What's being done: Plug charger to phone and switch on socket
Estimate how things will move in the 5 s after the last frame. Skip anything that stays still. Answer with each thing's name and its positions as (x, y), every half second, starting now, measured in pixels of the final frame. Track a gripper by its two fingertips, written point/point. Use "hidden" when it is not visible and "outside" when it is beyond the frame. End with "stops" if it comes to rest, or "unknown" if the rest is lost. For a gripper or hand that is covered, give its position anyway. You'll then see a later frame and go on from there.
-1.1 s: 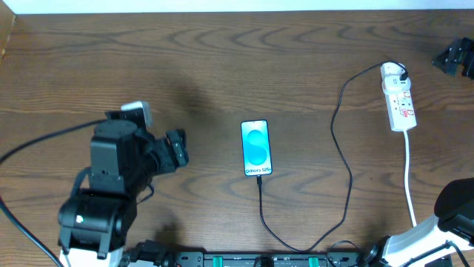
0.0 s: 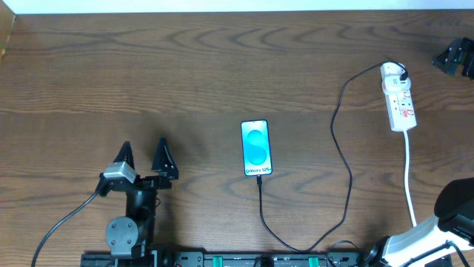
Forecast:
robot's left gripper: (129, 142)/(162, 139) (133, 154)/(163, 147) stops
robot's right gripper: (437, 58)/(473, 72) (437, 58)/(473, 72) (437, 58)/(473, 72) (437, 58)/(473, 72) (437, 58)/(473, 72) (440, 60)/outside (441, 47)/outside (380, 102)/(426, 93) (347, 145)/(389, 132) (345, 150)/(388, 141) (355, 148)/(395, 148)

